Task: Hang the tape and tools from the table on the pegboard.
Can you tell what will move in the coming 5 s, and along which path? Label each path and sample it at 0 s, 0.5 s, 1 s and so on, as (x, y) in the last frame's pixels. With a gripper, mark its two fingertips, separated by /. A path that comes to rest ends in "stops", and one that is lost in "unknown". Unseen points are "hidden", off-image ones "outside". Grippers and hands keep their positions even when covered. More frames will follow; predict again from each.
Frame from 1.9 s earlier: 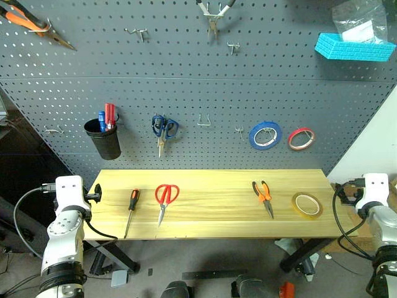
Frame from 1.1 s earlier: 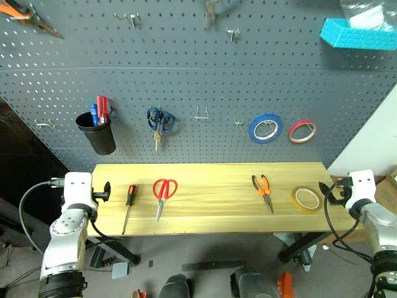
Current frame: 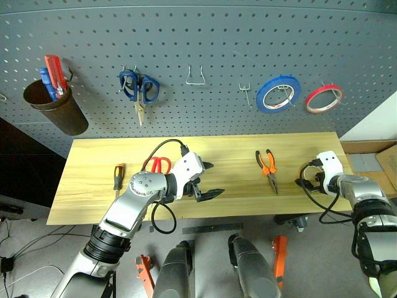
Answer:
yellow tape roll: (315, 178) (316, 177) (303, 158) (275, 123) (258, 105) (258, 106) (258, 107) (254, 108) (251, 109) (245, 110) (240, 110)
left gripper: (214, 165)/(225, 190) (215, 168)/(224, 194) (209, 159)/(221, 184) (201, 142)/(217, 164) (201, 128)/(219, 151) (201, 124)/(219, 148) (201, 121)/(220, 145) (193, 130)/(209, 153) (191, 140)/(204, 163) (192, 145)/(204, 168) (179, 142)/(195, 162)
right gripper: (296, 181)/(319, 174) (301, 181)/(315, 175) (291, 171)/(299, 167) (264, 142)/(271, 138) (248, 124)/(255, 120) (248, 125)/(255, 121) (247, 126)/(254, 122) (250, 152)/(270, 147) (255, 167)/(277, 163) (260, 168)/(274, 166) (258, 170)/(267, 169)

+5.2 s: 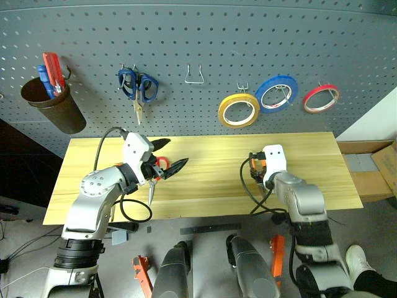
yellow tape roll: (239, 110) hidden hidden (253, 114) (253, 114) (252, 115) (250, 115) (251, 115) (249, 115) stops
orange and black pliers: (259, 170) (221, 120) (209, 84) (200, 55) (201, 63) (202, 72) stops
red-handled scissors: (154, 174) (156, 176) (157, 177) (158, 176) (158, 176) (157, 176) (158, 176) (159, 175) (156, 171) (159, 151) (155, 129)
left gripper: (171, 140)/(189, 158) (146, 127)/(168, 146) (149, 117)/(173, 136) (155, 106)/(179, 126) (155, 102)/(180, 120) (147, 137)/(169, 143) (144, 170)/(165, 169) (147, 184)/(164, 183) (152, 179)/(157, 179) (154, 161)/(160, 161) (149, 139)/(155, 140)
right gripper: (256, 172)/(265, 171) (219, 129)/(229, 126) (206, 96)/(216, 93) (197, 70)/(207, 67) (193, 76)/(212, 71) (189, 127)/(214, 113) (185, 164)/(207, 144) (183, 176)/(203, 151) (192, 168)/(210, 141) (197, 157)/(213, 125) (197, 154)/(212, 121)

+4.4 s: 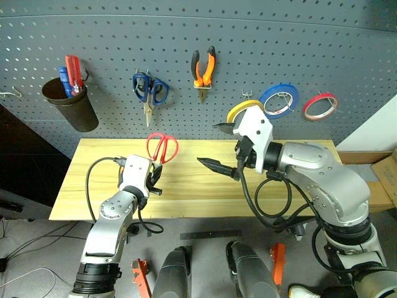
red-handled scissors: (159, 156) (156, 133) (152, 111) (151, 103) (147, 101) (143, 98) (142, 97) (146, 96) stops
orange and black screwdriver: (120, 189) hidden hidden hidden hidden (118, 189) (112, 170) (99, 121) (86, 71) (43, 37) (47, 82)
left gripper: (155, 166)/(161, 165) (150, 144)/(156, 144) (145, 121)/(151, 124) (140, 123)/(150, 126) (128, 144)/(142, 146) (116, 165)/(135, 166) (107, 153)/(122, 152) (92, 103)/(106, 103) (78, 53)/(91, 53) (26, 3)/(38, 0) (5, 34)/(35, 29)
right gripper: (197, 158)/(213, 125) (197, 155)/(213, 122) (197, 151)/(212, 118) (192, 151)/(208, 118) (180, 155)/(197, 126) (167, 158)/(186, 134) (159, 157)/(178, 131) (157, 150)/(173, 116) (154, 143)/(168, 102) (141, 118)/(159, 78) (140, 119)/(158, 78)

